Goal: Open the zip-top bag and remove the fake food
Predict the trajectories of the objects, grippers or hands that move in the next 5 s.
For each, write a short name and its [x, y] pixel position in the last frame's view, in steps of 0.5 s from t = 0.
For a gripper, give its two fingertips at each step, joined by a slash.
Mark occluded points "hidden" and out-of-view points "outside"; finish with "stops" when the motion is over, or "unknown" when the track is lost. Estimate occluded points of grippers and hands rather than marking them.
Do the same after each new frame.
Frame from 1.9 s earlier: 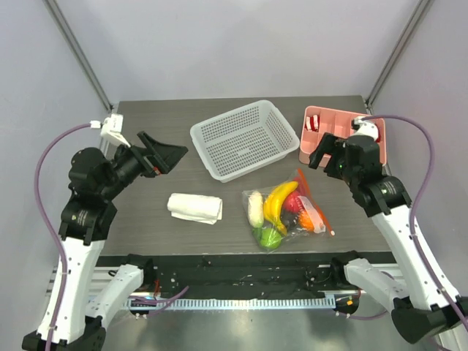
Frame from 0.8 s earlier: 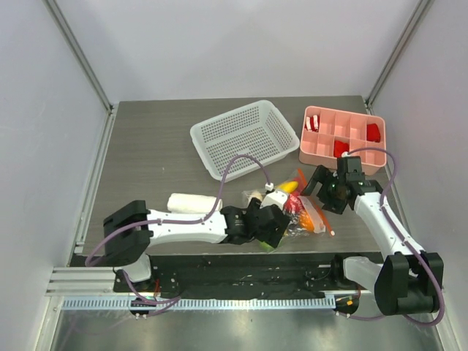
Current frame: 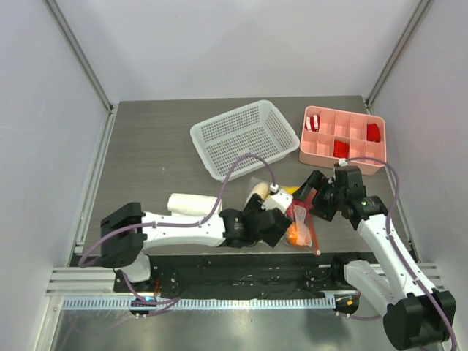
clear zip-top bag with orange zipper: [282, 215] [282, 216] [282, 216] [283, 206] [274, 204] [269, 204] [268, 204] [259, 194] [260, 192] [263, 192] [267, 192]
red chili pepper: [296, 207] hidden [295, 204] [291, 189] [283, 187] [279, 186] [279, 186] [264, 177] [267, 176] [267, 175] [263, 182]
red apple: [291, 210] hidden [290, 208] [286, 198] [276, 196] [273, 197] [272, 197] [262, 191] [266, 190] stops
robot's left gripper: [255, 214]/[276, 230] [272, 215]/[293, 235] [268, 207]/[290, 227] [257, 203]/[280, 218] [261, 171]/[281, 185] [265, 172]/[278, 180] [274, 174]/[274, 174] [255, 167]/[255, 167] [259, 165]/[259, 165] [261, 167]/[261, 167] [245, 170]/[264, 173]
robot's right gripper: [291, 196]/[309, 210] [310, 187]/[329, 204] [302, 181]/[314, 193] [297, 168]/[297, 168] [276, 162]/[277, 162] [274, 167]/[275, 167] [272, 159]/[285, 164] [309, 166]/[324, 180] [295, 181]/[303, 191] [298, 180]/[302, 185] [302, 164]/[303, 165]

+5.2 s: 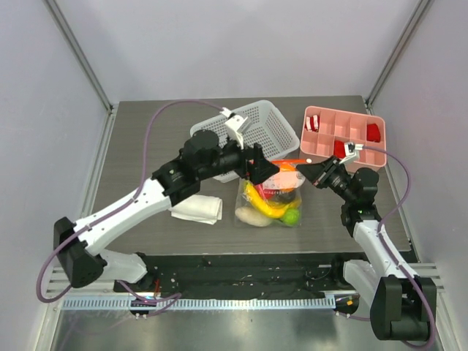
clear zip-top bag with orange zipper: [269, 193] [267, 198] [265, 215] [263, 206] [263, 208] [263, 208] [260, 211] [257, 214] stops
red chili pepper: [261, 188] [255, 188] [250, 204] [251, 198] [251, 200] [250, 201] [248, 201] stops
red apple: [265, 190] [262, 194] [260, 211] [258, 204] [257, 207] [257, 208] [255, 209] stops
robot's left gripper: [261, 155]/[278, 168] [260, 157]/[272, 173] [259, 191]/[259, 191] [260, 185]/[260, 185] [260, 187]/[260, 187] [260, 188]/[260, 188] [272, 168]/[280, 177] [289, 169]/[295, 175] [290, 175]/[293, 178] [288, 179]/[289, 180] [289, 179]/[289, 179]
robot's right gripper: [298, 166]/[298, 166] [292, 168]/[293, 168] [289, 171]/[295, 172] [292, 174]/[299, 175] [292, 172]/[293, 171] [289, 177]/[289, 176] [285, 180]/[285, 180] [284, 182]/[284, 182] stops

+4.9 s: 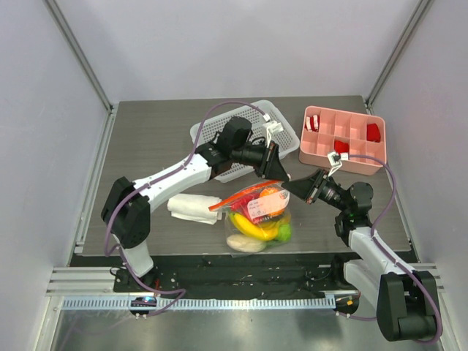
clear zip-top bag with orange zipper: [257, 216] [258, 215] [265, 208] [271, 208] [271, 207] [269, 207] [268, 207] [271, 206] [274, 199] [277, 191] [281, 189]
red chili pepper: [245, 203] [246, 201] [254, 195] [258, 196] [256, 197] [255, 199] [254, 199] [259, 198] [266, 190] [270, 186] [274, 181]
red apple: [252, 211] [254, 211] [260, 203] [263, 205] [261, 204] [260, 205] [260, 205] [263, 205] [267, 202] [269, 197] [273, 191]
robot's left gripper: [288, 179]/[289, 180] [284, 178]/[284, 178] [246, 189]/[246, 190] [231, 204]/[231, 204] [229, 188]/[241, 194] [252, 172]/[258, 177] [258, 176]/[262, 180] [264, 181]/[264, 181] [279, 167]/[279, 167] [287, 166]/[287, 166] [296, 167]/[296, 167]
robot's right gripper: [283, 183]/[283, 183] [285, 181]/[285, 181] [293, 172]/[293, 172] [291, 169]/[291, 169] [287, 167]/[287, 167] [283, 167]/[283, 167] [283, 168]/[283, 167] [283, 166]/[284, 166] [299, 160]/[319, 175] [313, 166]/[333, 185] [302, 175]/[316, 195]

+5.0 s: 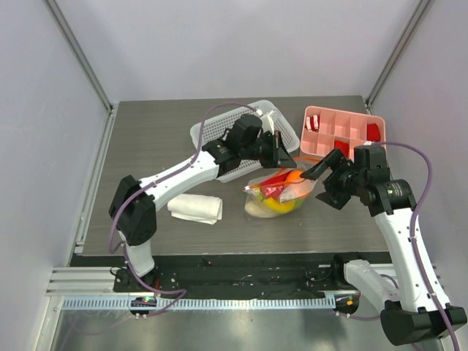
clear zip-top bag with orange zipper: [281, 189] [282, 190] [292, 192] [321, 195] [315, 202] [309, 206] [309, 205] [308, 205] [305, 206] [295, 208] [292, 208]
red chili pepper: [274, 181] [277, 182] [285, 185] [308, 190] [301, 201] [295, 207] [293, 204] [290, 200] [288, 196] [275, 174] [265, 142]
red apple: [273, 191] [274, 193] [285, 196] [316, 201] [310, 209] [305, 213] [301, 212] [298, 212] [297, 214] [285, 211] [283, 208]
robot's left gripper: [296, 165]/[296, 165] [298, 168]/[298, 168] [299, 171]/[299, 171] [291, 173]/[299, 173] [301, 186]/[302, 186] [293, 199]/[297, 198] [282, 209]/[296, 205] [292, 209]/[297, 208] [290, 205]/[296, 205] [272, 192]/[278, 192] [265, 141]/[270, 139]
robot's right gripper: [302, 175]/[318, 195] [300, 175]/[307, 191] [312, 187]/[312, 187] [322, 171]/[322, 171] [306, 182]/[307, 183] [300, 181]/[301, 182] [298, 178]/[299, 178] [298, 182]/[299, 183] [308, 181]/[309, 182] [309, 182]/[310, 182] [304, 182]/[305, 182]

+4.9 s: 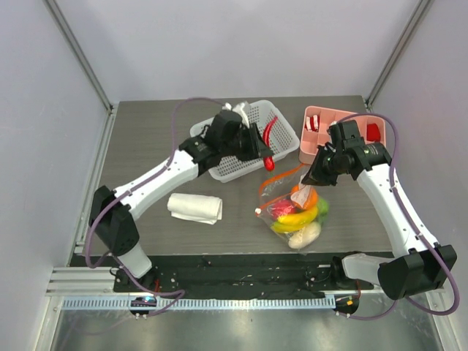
clear zip-top bag with orange zipper: [292, 208] [292, 208] [292, 208] [293, 206] [294, 205] [295, 207] [299, 211] [305, 215] [303, 217] stops
red chili pepper: [268, 143] [250, 137] [231, 148] [223, 158] stops
red apple: [283, 208] [283, 208] [284, 208] [284, 208] [284, 207] [284, 206] [286, 206] [289, 209] [288, 213] [291, 219] [291, 221]
robot's left gripper: [266, 155]/[271, 153] [248, 137]/[252, 134] [231, 151]/[246, 144] [289, 163]/[291, 162] [290, 188]/[293, 188] [289, 198]/[305, 196] [300, 198]/[314, 196] [306, 204]/[309, 204] [291, 202]/[297, 203] [282, 221]/[290, 225] [284, 215]/[295, 222]
robot's right gripper: [304, 182]/[305, 182] [304, 181]/[304, 181] [304, 180]/[304, 180] [303, 179]/[304, 180] [303, 176]/[303, 176] [299, 179]/[299, 180] [302, 182]/[303, 182] [301, 184]/[301, 185] [305, 187]/[306, 187] [305, 187]/[306, 188] [301, 191]/[302, 191]

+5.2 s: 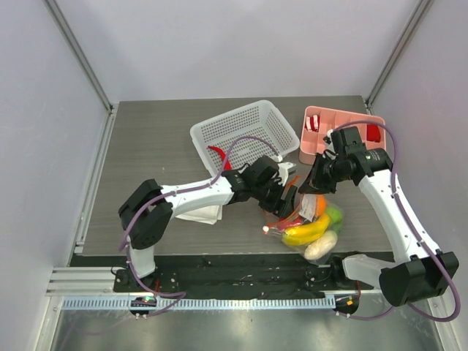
red apple: [291, 221] [289, 219] [292, 233] [288, 228] [290, 231] [288, 232] [286, 228] [284, 222] [277, 195] [250, 132] [233, 140]
robot's left gripper: [281, 212]/[295, 219] [282, 219]/[298, 225] [295, 217]/[298, 218] [277, 211]/[282, 213] [278, 220]/[291, 227] [283, 224]/[296, 228] [282, 234]/[297, 238] [276, 223]/[292, 229] [267, 208]/[283, 216] [242, 140]/[260, 141] [228, 145]/[244, 141]
robot's right gripper: [301, 191]/[301, 191] [302, 199]/[303, 199] [302, 197]/[303, 197] [301, 195]/[302, 195] [301, 194]/[301, 194] [301, 194]/[301, 195] [301, 198]/[302, 198] [301, 197]/[302, 197] [301, 196]/[302, 196] [300, 193]/[301, 193] [298, 178]/[298, 179]

